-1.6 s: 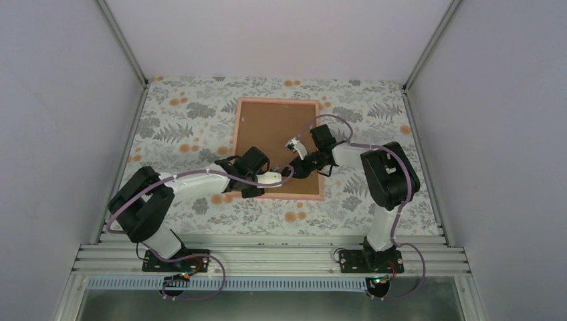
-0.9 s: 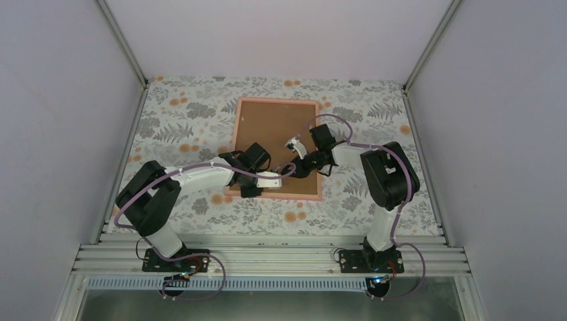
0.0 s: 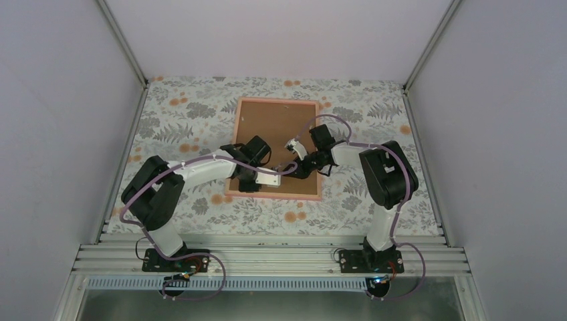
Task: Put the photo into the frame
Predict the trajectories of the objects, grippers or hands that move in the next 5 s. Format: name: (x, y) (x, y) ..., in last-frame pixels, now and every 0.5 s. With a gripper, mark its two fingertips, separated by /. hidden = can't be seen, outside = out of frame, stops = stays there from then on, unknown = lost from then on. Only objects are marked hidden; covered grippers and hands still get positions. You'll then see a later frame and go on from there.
robot's left gripper: (258, 181)/(257, 187) (257, 183)/(258, 191) (257, 186)/(258, 191) (253, 183)/(254, 188) (254, 177)/(256, 191) (253, 184)/(254, 200) (256, 190)/(255, 201) (259, 198)/(258, 202) (250, 174)/(254, 193) (227, 156)/(240, 168) (234, 160)/(245, 169)
robot's right gripper: (283, 174)/(285, 173) (284, 174)/(285, 173) (284, 174)/(285, 173) (284, 175)/(285, 174) (283, 174)/(284, 172) (270, 169)/(271, 168) (272, 175)/(273, 174) (277, 181)/(278, 181) (275, 171)/(276, 170) (259, 158)/(260, 158) (259, 166)/(260, 165)

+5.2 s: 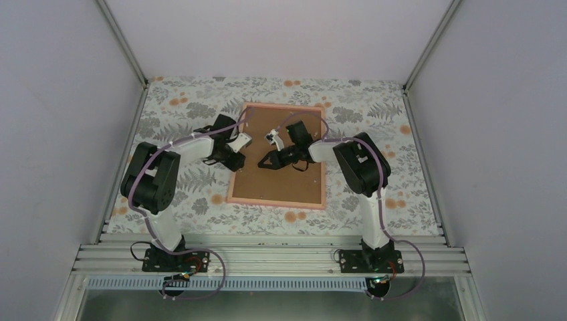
robot's left gripper: (234, 160)/(243, 166) (234, 161)/(240, 166) (236, 156)/(248, 163) (245, 162)/(247, 176) (243, 166)/(242, 176) (242, 171)/(242, 174) (243, 169)/(243, 177) (241, 83)/(258, 106) (239, 108)/(260, 118) (242, 122)/(261, 129) (246, 129)/(253, 131)
robot's right gripper: (259, 165)/(261, 165) (260, 169)/(261, 169) (263, 171)/(264, 171) (263, 171)/(264, 171) (264, 171)/(264, 171) (264, 171)/(264, 171) (264, 171)/(264, 171) (268, 165)/(269, 165) (271, 124)/(272, 123) (272, 130)/(274, 129) (273, 132)/(274, 132)

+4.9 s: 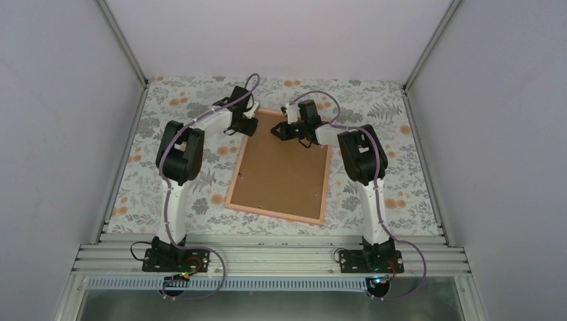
pink picture frame with photo: (282, 165) (276, 172) (276, 172) (276, 172) (276, 172) (275, 173) (275, 175) stops
robot's left gripper: (246, 128)/(254, 130) (243, 131)/(249, 133) (256, 102)/(269, 119) (288, 108)/(294, 126) (294, 114)/(295, 133) (299, 117)/(299, 133) (301, 122)/(301, 129) (301, 121)/(301, 127) (294, 111)/(297, 124) (301, 146)/(301, 152) (310, 152)/(310, 155)
robot's right gripper: (273, 131)/(274, 131) (271, 137)/(272, 136) (287, 124)/(290, 124) (304, 119)/(308, 118) (316, 125)/(328, 123) (317, 129)/(327, 128) (316, 128)/(325, 127) (316, 128)/(325, 127) (324, 124)/(335, 126) (321, 147)/(330, 150) (321, 145)/(327, 147)

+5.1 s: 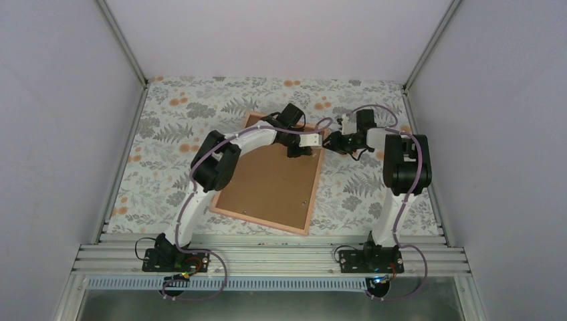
robot's left gripper: (311, 151)/(311, 155) (319, 154)/(319, 155) (320, 147)/(320, 149) (302, 164)/(302, 171) (304, 190)/(304, 196) (310, 194)/(309, 199) (314, 192)/(313, 199) (315, 187)/(311, 200) stops
robot's right gripper: (322, 145)/(327, 147) (324, 144)/(326, 145) (325, 141)/(327, 141) (322, 142)/(330, 143) (303, 164)/(307, 163) (300, 172)/(301, 172) stops

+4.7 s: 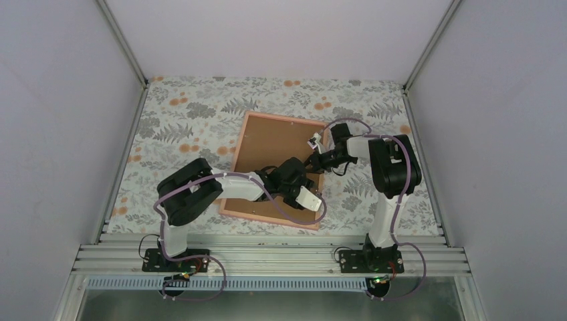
pink picture frame with photo: (276, 169) (276, 169) (276, 169) (277, 169) (277, 168) (277, 168) (278, 167) (279, 165) (280, 162) (282, 160) (289, 145)
robot's left gripper: (317, 190)/(311, 204) (321, 186)/(316, 200) (317, 188)/(312, 201) (320, 182)/(317, 196) (300, 188)/(297, 203) (289, 211)/(285, 224) (288, 216)/(288, 219) (289, 209)/(289, 213) (293, 207)/(293, 211) (294, 206)/(294, 209) (291, 170)/(292, 192)
robot's right gripper: (300, 171)/(300, 171) (300, 171)/(300, 171) (300, 171)/(300, 171) (300, 169)/(300, 169) (298, 158)/(302, 158) (312, 138)/(323, 138) (328, 146)/(338, 152) (331, 155)/(337, 168) (318, 158)/(320, 171) (315, 159)/(315, 163) (318, 143)/(318, 146)

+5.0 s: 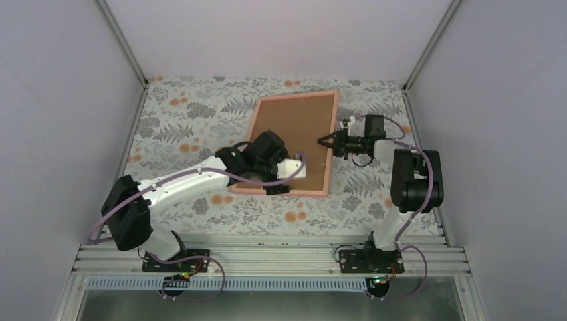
pink picture frame with photo: (290, 144) (304, 90) (321, 55) (294, 100) (283, 138) (278, 151) (277, 158) (277, 158) (277, 158) (278, 159) (279, 165)
robot's left gripper: (290, 163)/(291, 188) (237, 93)/(255, 118) (209, 77)/(233, 98) (161, 68)/(193, 79) (149, 67)/(183, 75) (156, 73)/(188, 81) (161, 77)/(192, 86) (198, 108)/(220, 125) (218, 137)/(233, 160) (229, 172)/(237, 197) (223, 169)/(230, 195)
robot's right gripper: (318, 141)/(319, 144) (329, 94)/(331, 95) (342, 68)/(346, 66) (307, 100)/(310, 95) (285, 151)/(286, 144) (278, 182)/(278, 165) (274, 201)/(273, 173) (276, 164)/(282, 139) (296, 122)/(309, 111) (300, 126)/(312, 118) (308, 138)/(318, 131)

